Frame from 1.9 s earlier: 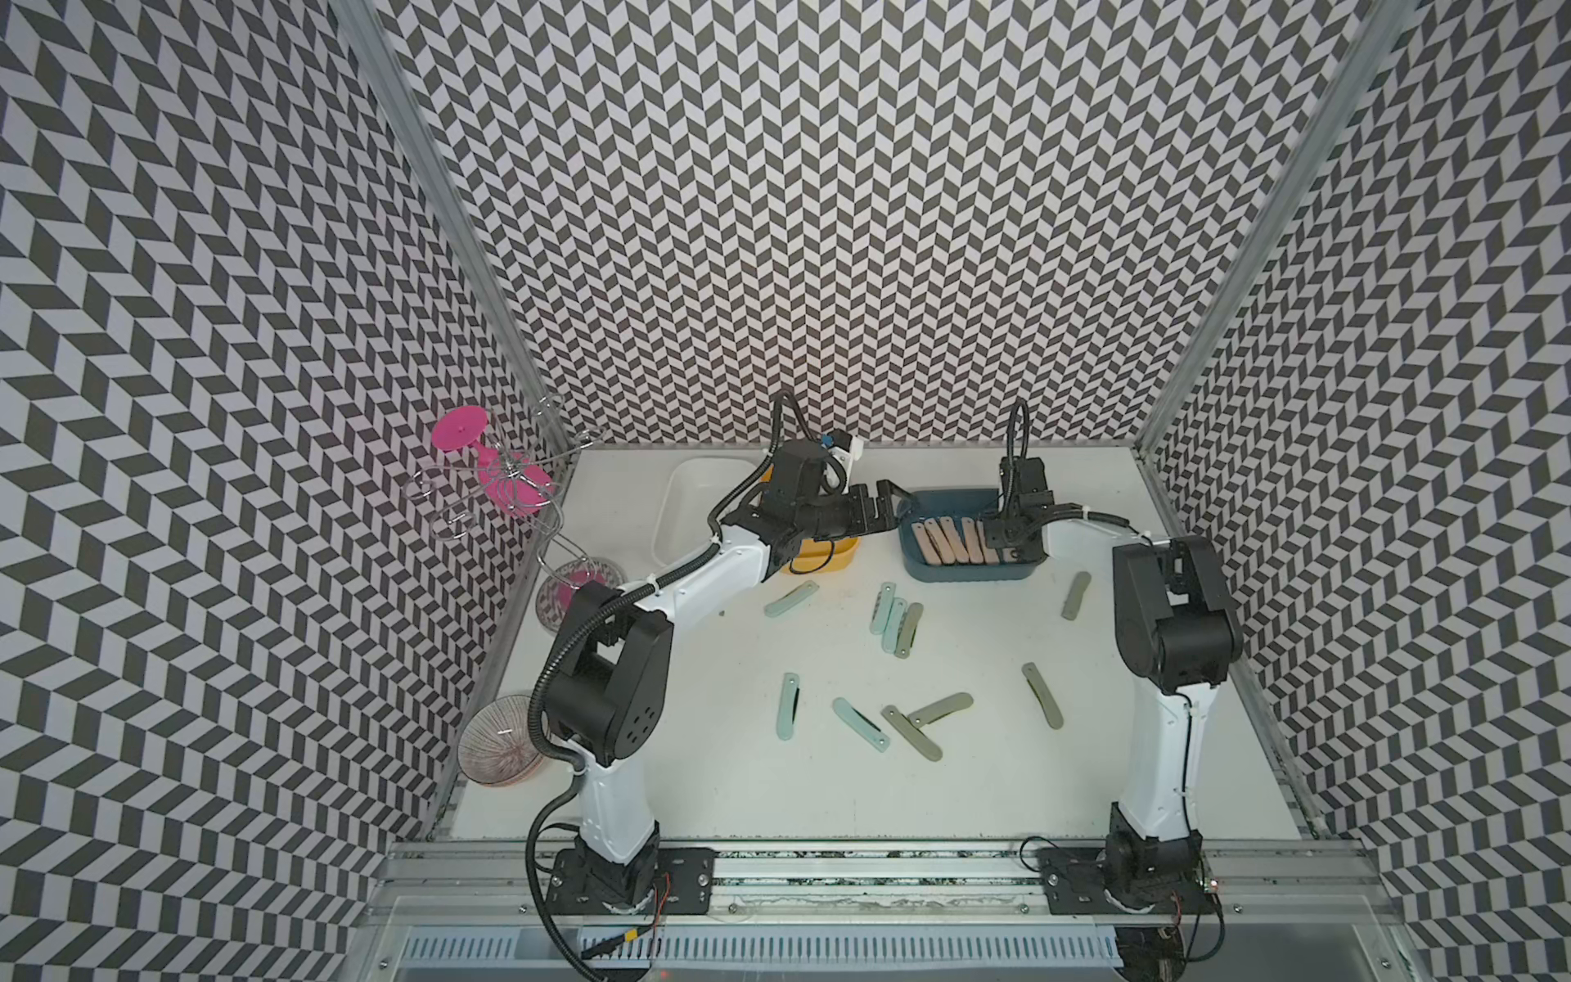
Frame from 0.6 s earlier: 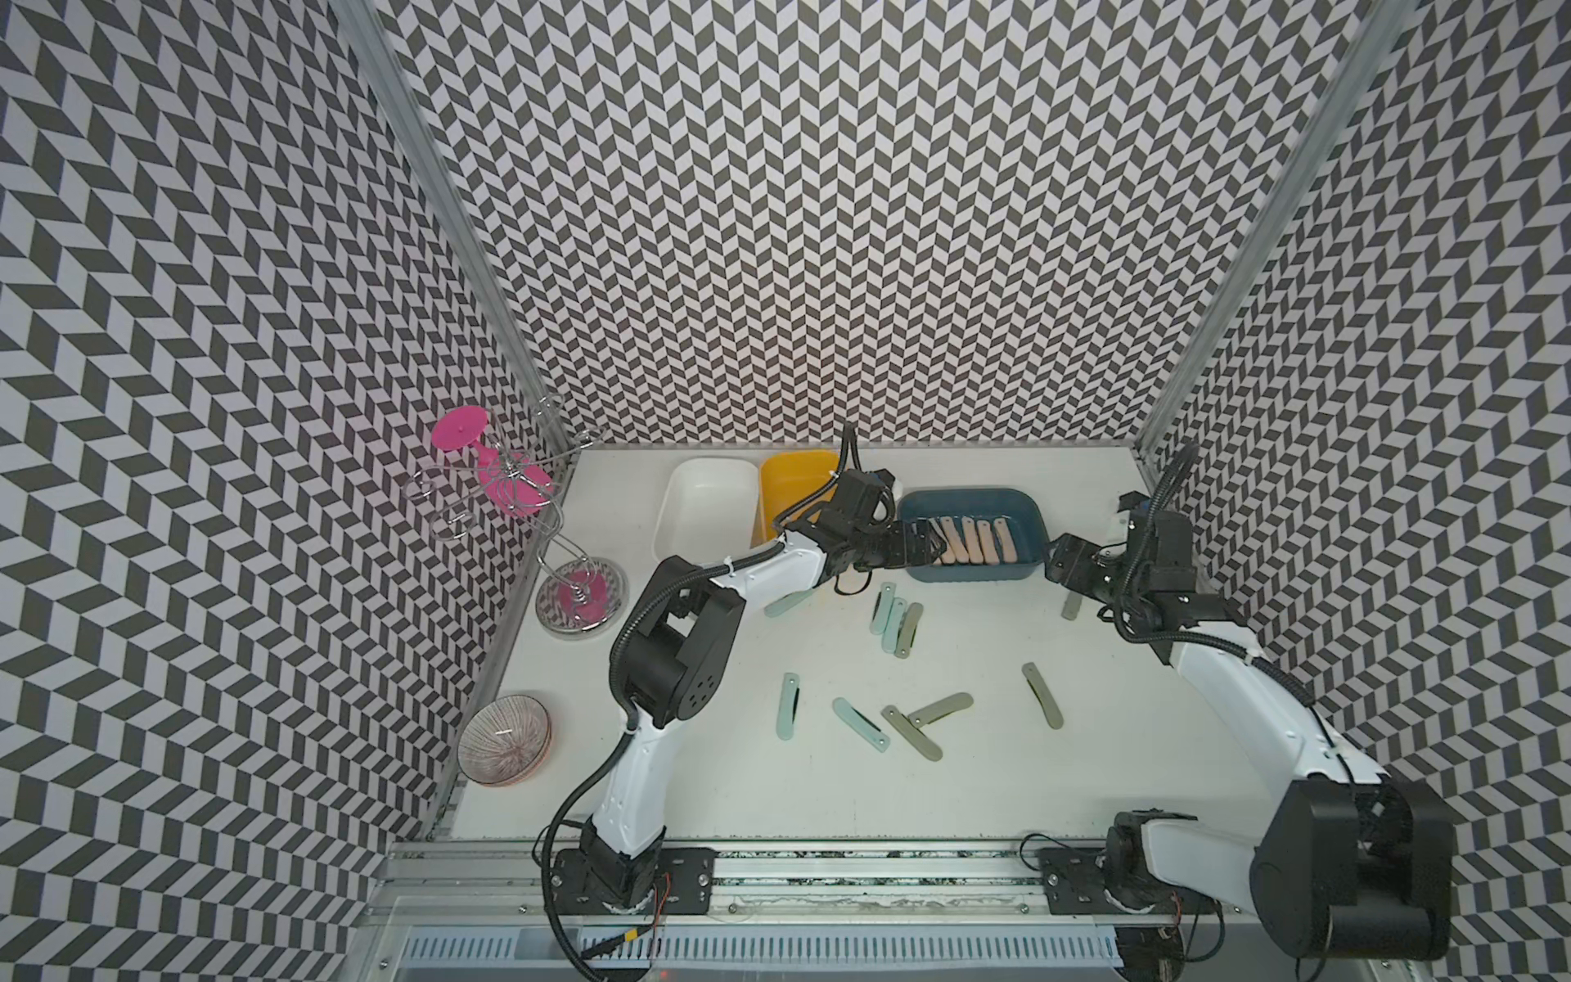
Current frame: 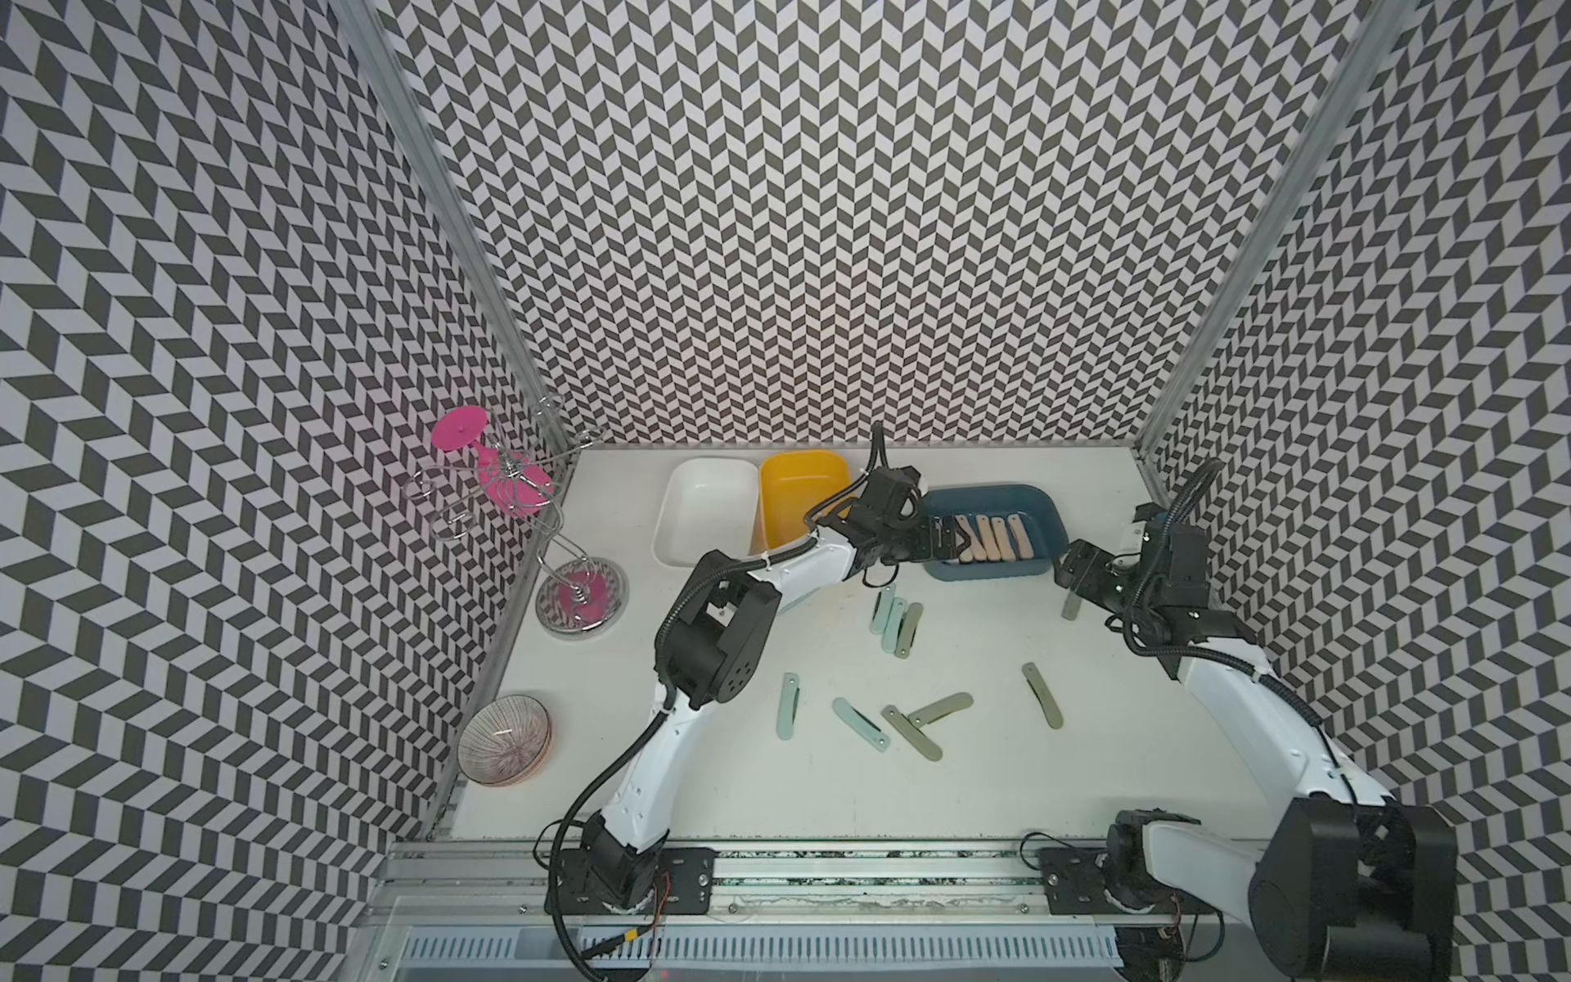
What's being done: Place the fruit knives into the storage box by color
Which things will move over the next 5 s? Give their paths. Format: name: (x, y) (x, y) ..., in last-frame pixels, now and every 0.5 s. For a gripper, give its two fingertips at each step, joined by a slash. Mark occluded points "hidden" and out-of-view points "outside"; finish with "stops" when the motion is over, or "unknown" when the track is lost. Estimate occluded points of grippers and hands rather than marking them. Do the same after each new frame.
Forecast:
dark teal storage box: (994, 530) (1020, 527) stops
yellow storage box: (808, 511) (808, 511) (808, 511) (808, 511) (819, 514) (856, 521) (855, 526) (843, 530) stops
robot's left gripper: (926, 546)/(971, 541) (960, 539)/(1002, 531) (945, 523)/(990, 521) (818, 505)/(867, 502) (860, 545)/(908, 551) (935, 522)/(980, 521) (850, 484)/(895, 479) (823, 511)/(870, 512) (834, 549)/(880, 547) (777, 524)/(828, 517) (753, 565)/(804, 554)
robot's right gripper: (1053, 553)/(1094, 572) (1065, 551)/(1105, 572) (1049, 553)/(1085, 572) (1029, 559)/(1060, 576) (1023, 575)/(1053, 592) (1015, 576)/(1046, 591) (976, 577)/(1008, 588) (957, 577)/(990, 587) (957, 575)/(990, 585) (958, 560)/(992, 570) (965, 544)/(1003, 553)

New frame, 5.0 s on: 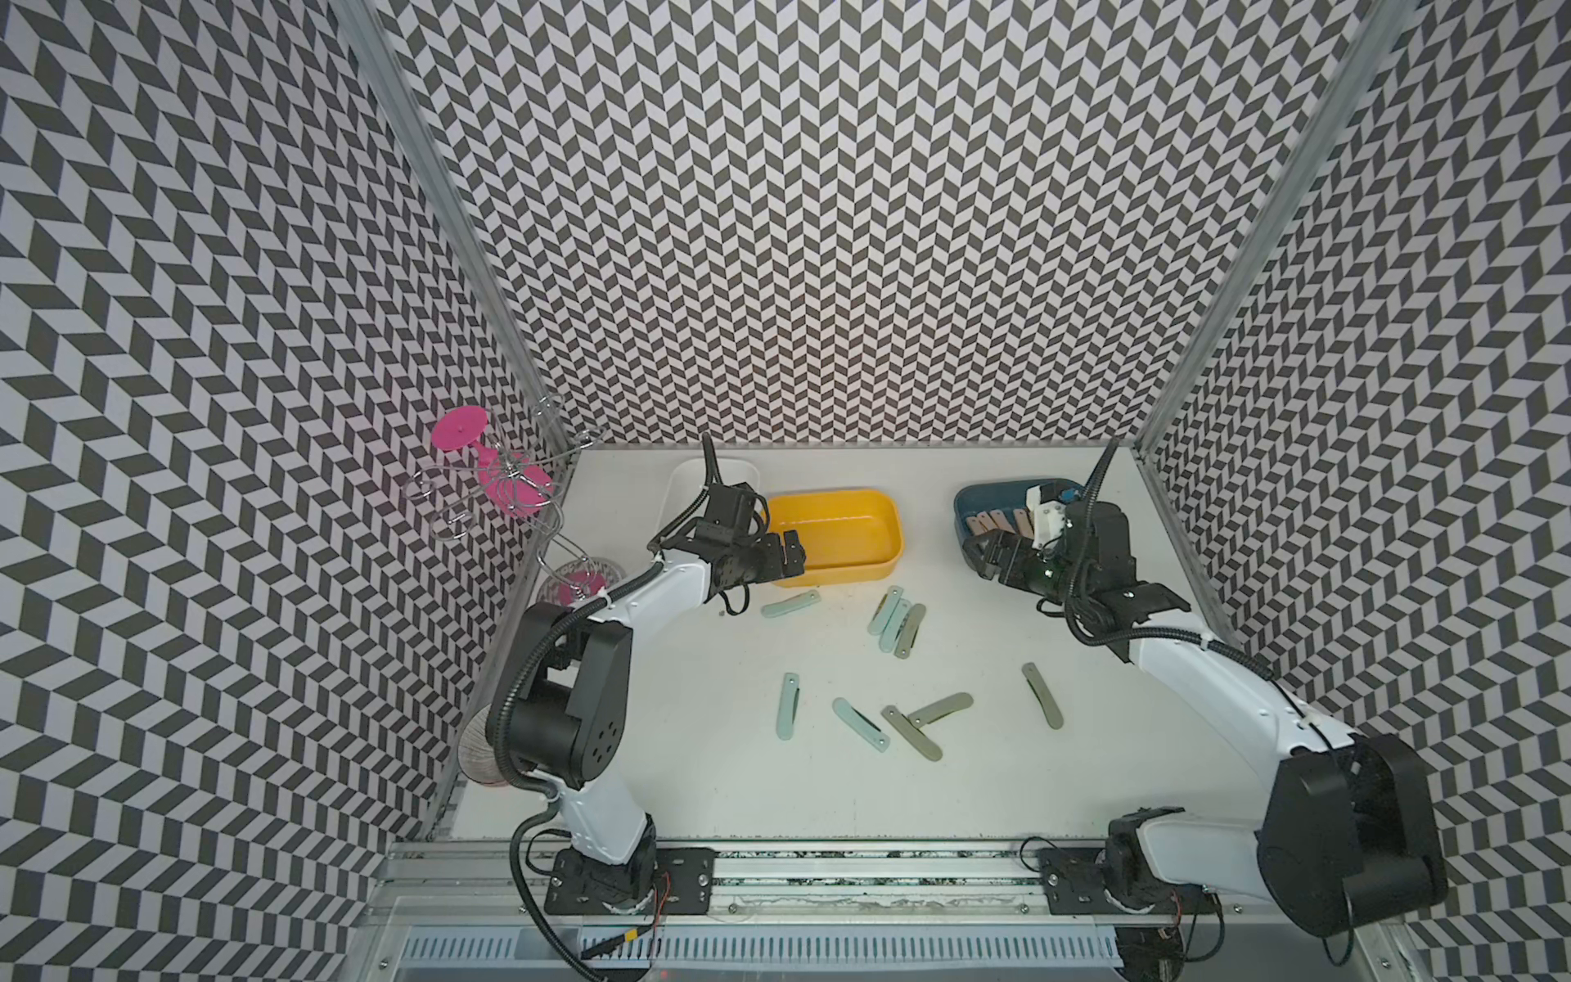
yellow storage box: (832, 535) (839, 532) (865, 529) (886, 528) stops
robot's left gripper: (753, 565)/(804, 554) (769, 537)/(817, 529) (801, 529)/(849, 523) (816, 537)/(863, 532) (774, 528)/(822, 518) (785, 556)/(833, 549) (805, 575)/(852, 572) (815, 583)/(861, 580) stops
robot's right gripper: (965, 544)/(1003, 553) (980, 547)/(1019, 558) (981, 559)/(1021, 570) (994, 587)/(1036, 600) (1014, 658)/(1059, 677) (1002, 669)/(1041, 688) (985, 685)/(1025, 703) (989, 697)/(1022, 707) (989, 702)/(1010, 706) stops

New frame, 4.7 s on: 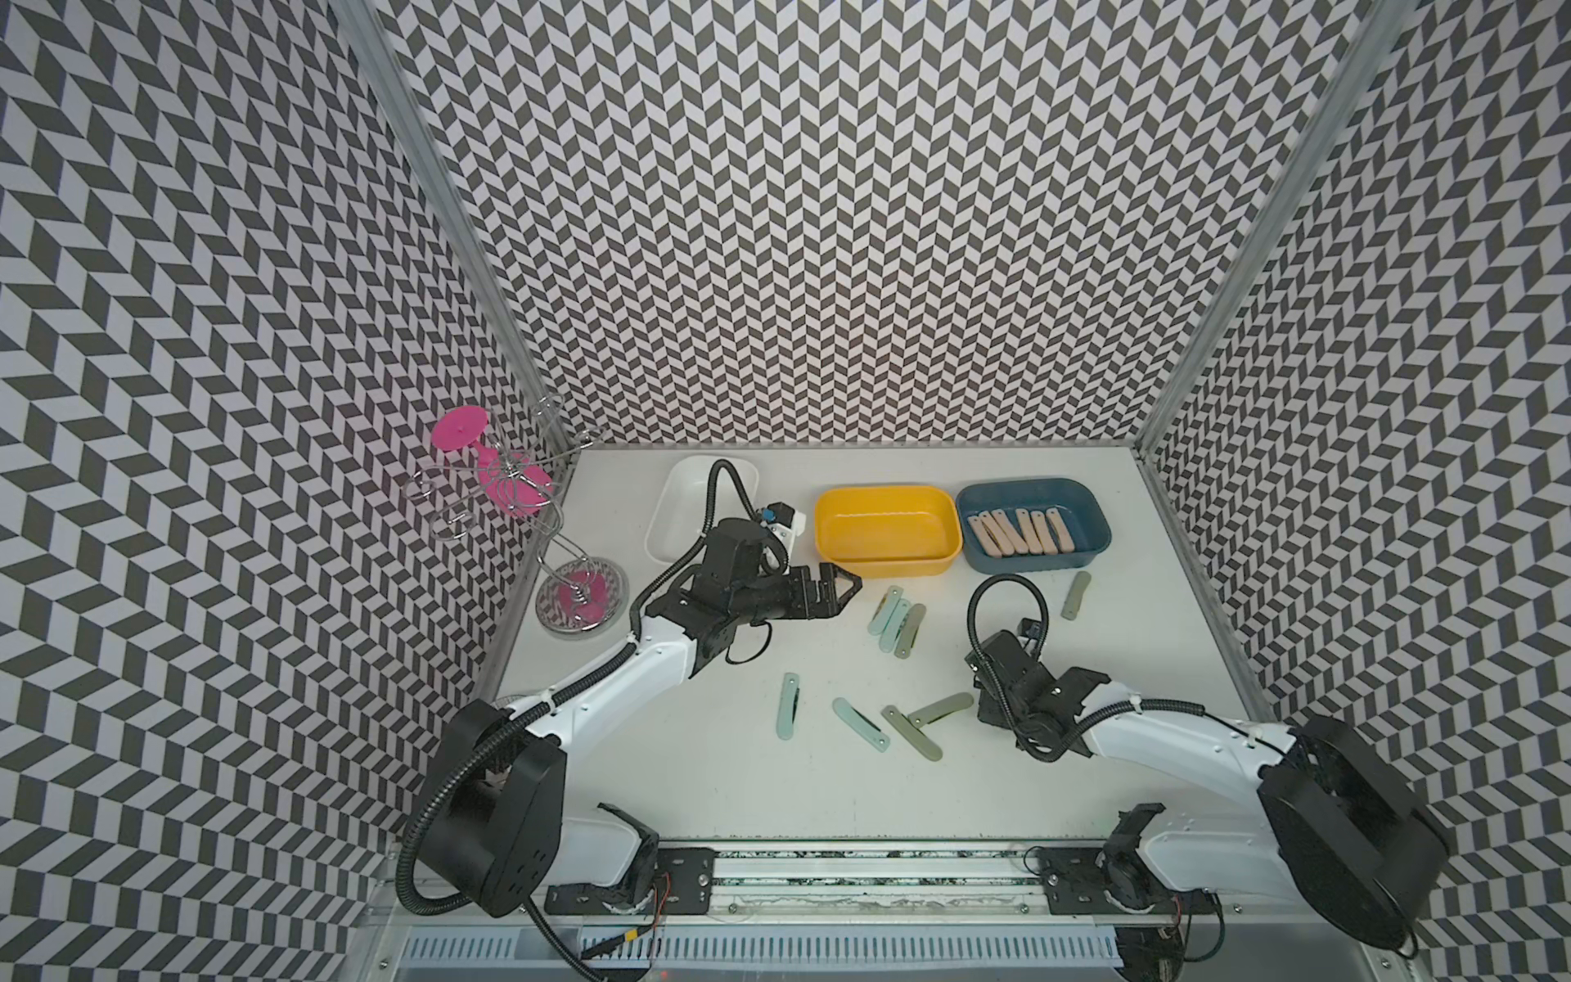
olive green fruit knife: hidden hidden hidden (918, 518) (879, 514) (851, 516) (838, 528) (834, 537) stops
robot's left gripper: (816, 585)/(861, 583) (817, 582)/(861, 579) (820, 572)/(861, 564) (776, 521)/(812, 506) (756, 518)/(791, 498) (757, 519)/(791, 499) (758, 520)/(792, 500) (758, 520)/(792, 500) (759, 520)/(793, 500) (780, 526)/(818, 510) (832, 572)/(874, 564)
robot's right gripper: (994, 698)/(1011, 702) (998, 698)/(1008, 700) (980, 628)/(989, 630) (911, 528)/(920, 528) (864, 511)/(872, 511) (844, 513)/(852, 513) (834, 534)/(841, 535) (830, 540)/(840, 542) (836, 527)/(853, 531) (910, 485)/(928, 491) (1028, 568)/(1060, 587)

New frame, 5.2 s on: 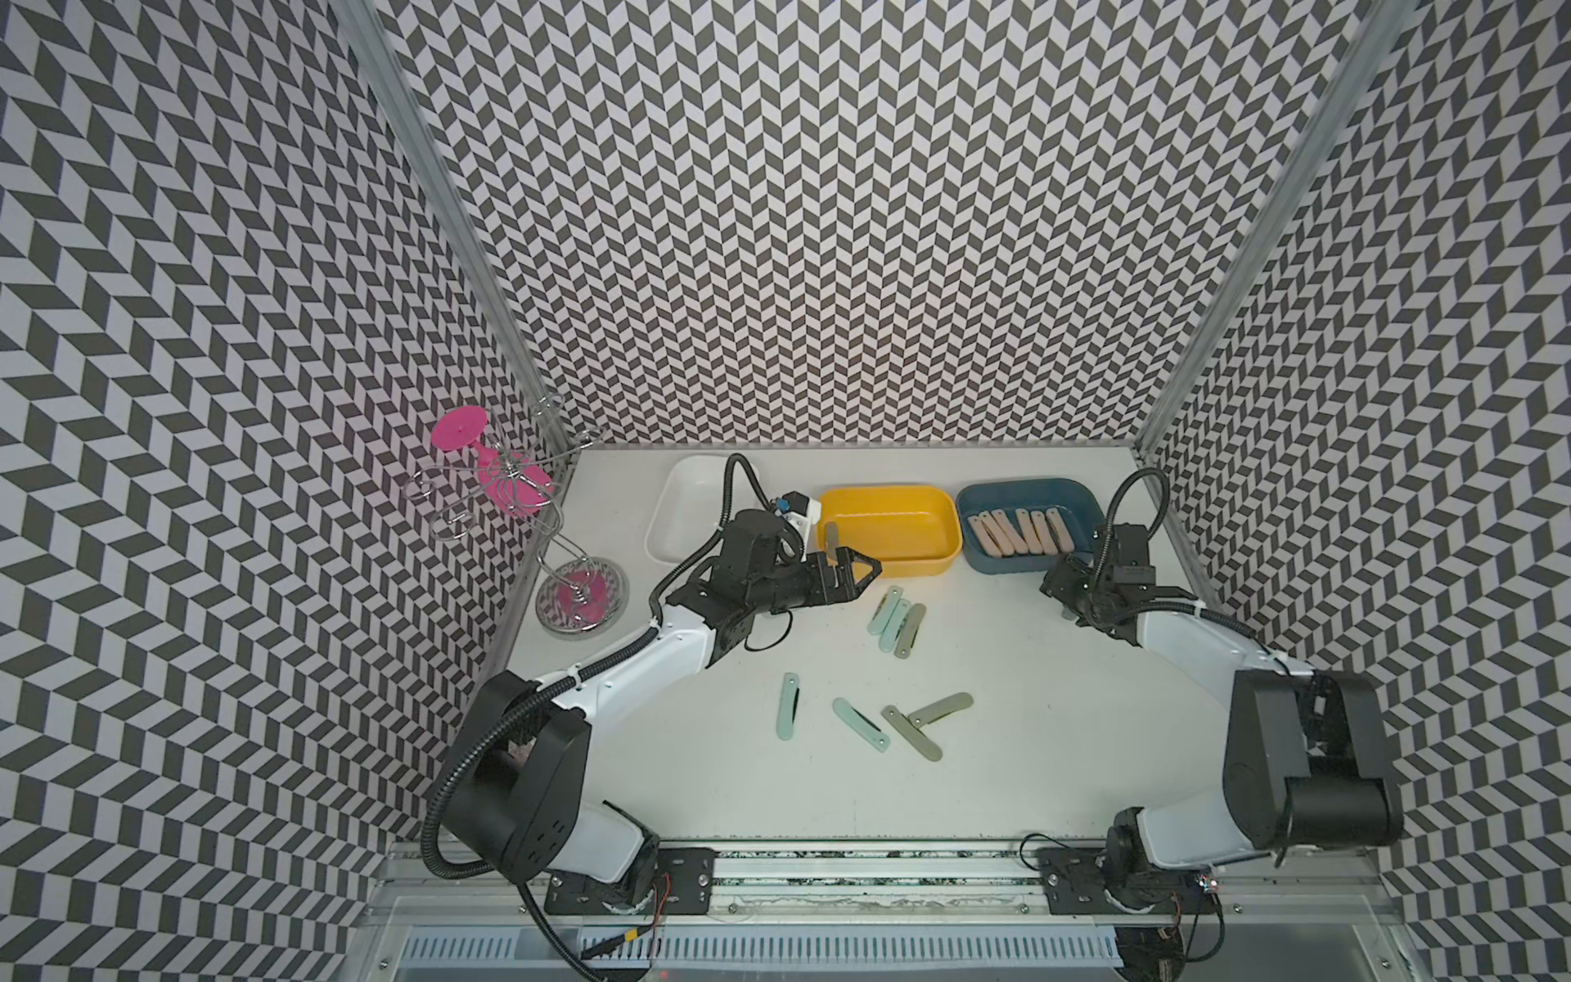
olive green fruit knife: (1075, 594) hidden hidden hidden hidden (1027, 629) (1028, 631) (1023, 631) (1011, 632) (1001, 638) (970, 617)
robot's right gripper: (1047, 575)/(1080, 596) (1062, 585)/(1093, 602) (1063, 584)/(1077, 591) (1042, 613)/(1053, 619) (1011, 622)/(1036, 633) (1015, 606)/(1034, 612) (1002, 608)/(1020, 613) (988, 610)/(1012, 614) (990, 615)/(1004, 616) stops

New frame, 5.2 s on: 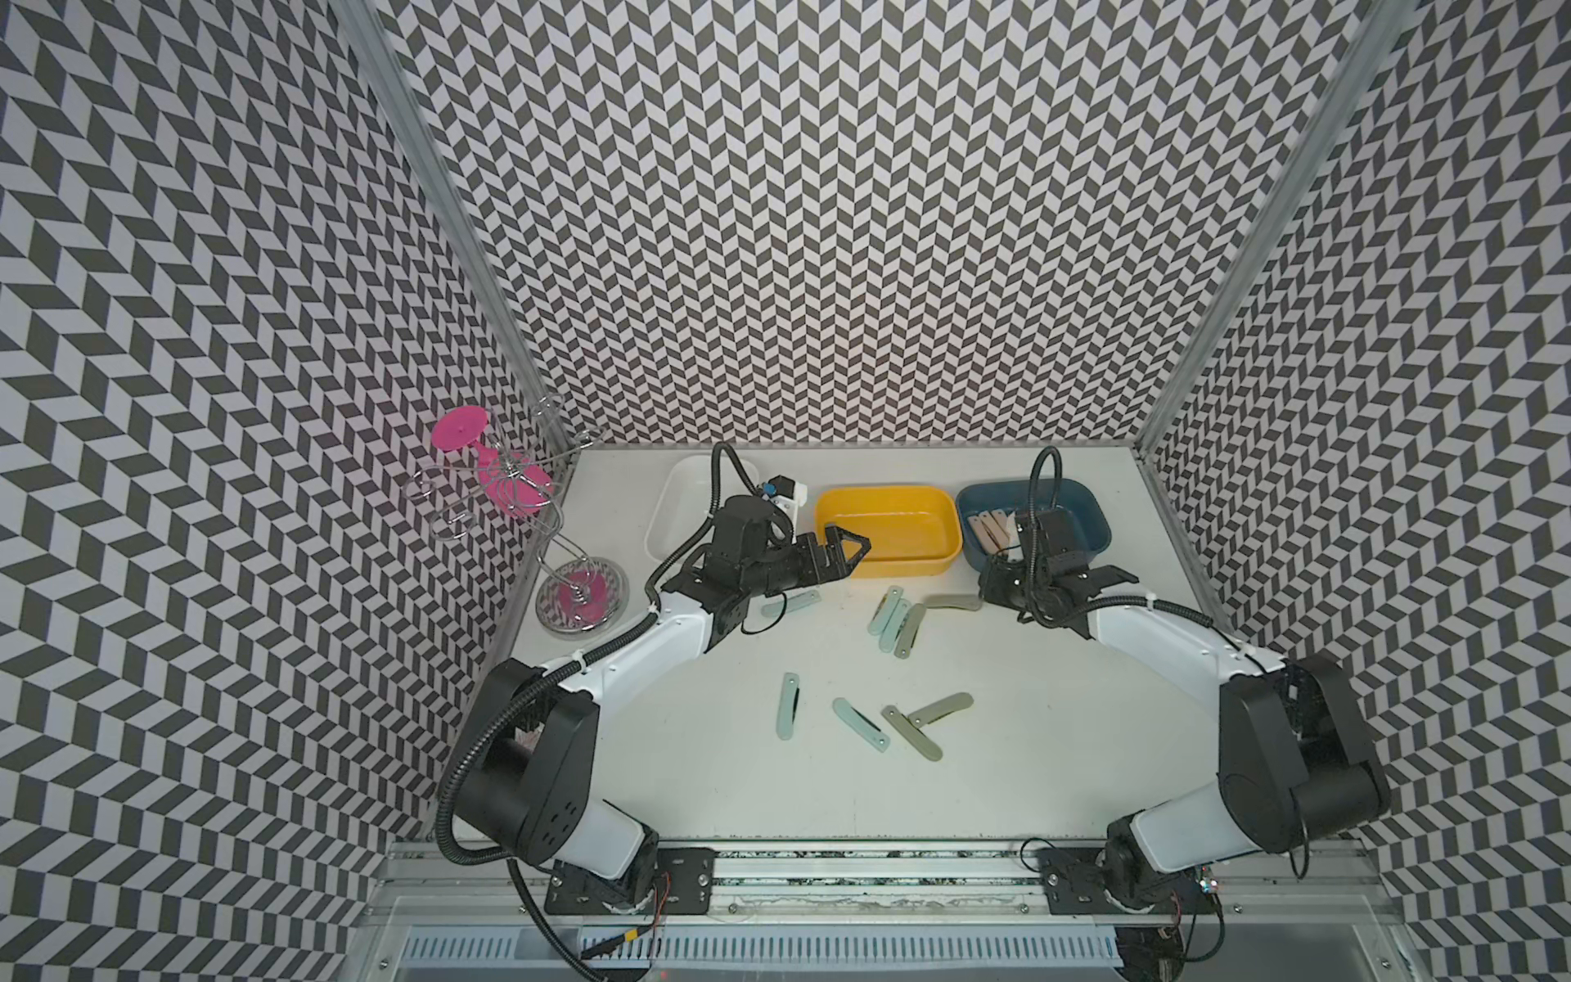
olive green fruit knife: (950, 601) (873, 597) (827, 594) stops
olive green fruit knife: (908, 628) (908, 628) (908, 628) hidden hidden hidden (913, 621) (909, 613) (908, 613) (918, 636) (931, 663)
robot's left gripper: (827, 553)/(867, 543) (816, 531)/(856, 519) (808, 557)/(849, 545) (804, 566)/(844, 555) (804, 566)/(844, 555) (804, 565)/(844, 555) (804, 565)/(844, 555) (805, 564)/(844, 553) (805, 564)/(845, 553) (808, 557)/(848, 545) (805, 519)/(842, 505)
robot's right gripper: (977, 579)/(984, 581) (952, 529)/(960, 531) (907, 657)/(932, 655) (896, 652)/(922, 650) (893, 656)/(920, 652) (885, 644)/(912, 640) (915, 631)/(934, 630) (910, 612)/(932, 610) (914, 606)/(922, 605) (930, 621)/(938, 620) (909, 547)/(916, 546)

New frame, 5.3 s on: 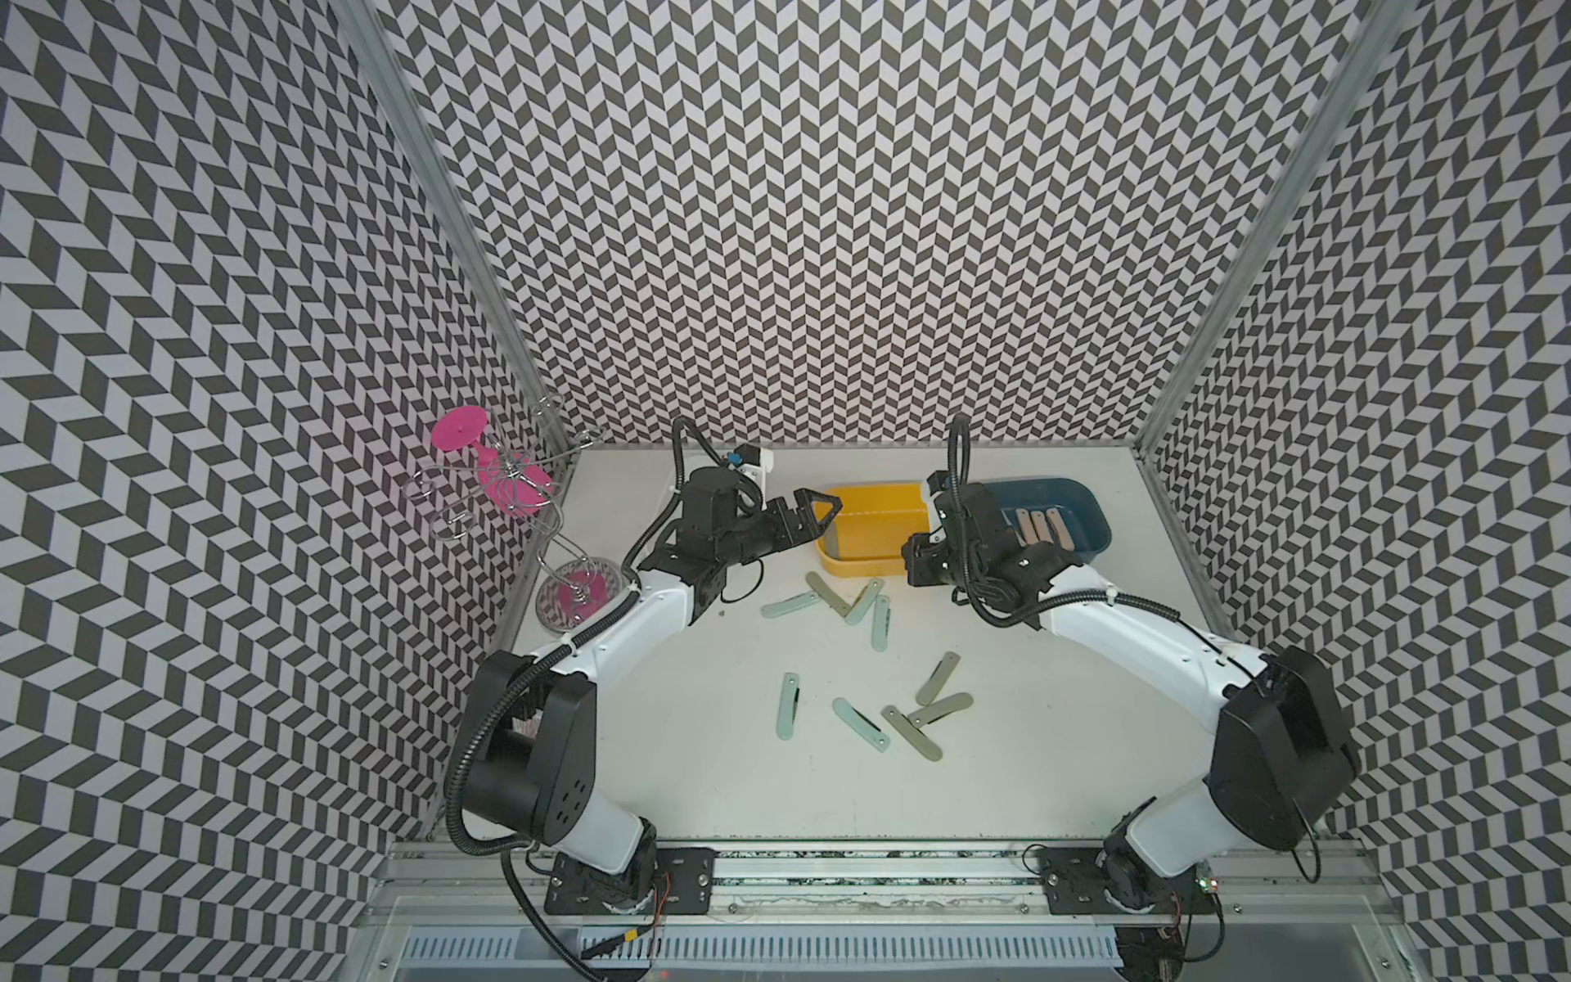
olive green fruit knife: (938, 678) (938, 678) (938, 678) (936, 677) hidden hidden hidden hidden (909, 561) (884, 509) (852, 513)
robot's left gripper: (803, 518)/(840, 504) (804, 562)/(842, 549) (809, 574)/(848, 563) (808, 573)/(847, 562) (808, 575)/(846, 564) (808, 574)/(846, 563) (809, 574)/(848, 563) (812, 566)/(851, 554) (808, 534)/(845, 520) (793, 507)/(829, 490) (791, 511)/(826, 493)
robot's right gripper: (904, 549)/(914, 548) (931, 646)/(957, 646) (929, 671)/(956, 673) (903, 664)/(927, 665) (906, 674)/(932, 671) (917, 679)/(935, 676) (916, 674)/(927, 672) (908, 650)/(918, 649) (905, 574)/(914, 573) (874, 499)/(882, 499) (847, 521)/(854, 521)

